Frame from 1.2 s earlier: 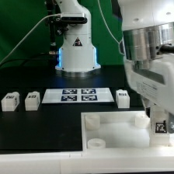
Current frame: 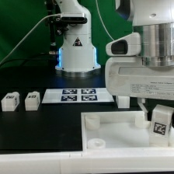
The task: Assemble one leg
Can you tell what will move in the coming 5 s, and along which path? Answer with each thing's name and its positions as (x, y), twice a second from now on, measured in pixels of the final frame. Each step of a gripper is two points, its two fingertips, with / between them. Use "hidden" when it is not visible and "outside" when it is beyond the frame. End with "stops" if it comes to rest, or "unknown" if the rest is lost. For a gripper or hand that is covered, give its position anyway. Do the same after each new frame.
gripper: (154, 121)/outside (159, 121)/(170, 126) (162, 121)/(168, 126) (148, 120)/outside (144, 123)/outside (153, 123)/(171, 124) (156, 122)/(168, 126) (162, 122)/(164, 127) (162, 119)/(164, 131) (163, 114)/(166, 125) (167, 101)/(171, 109)

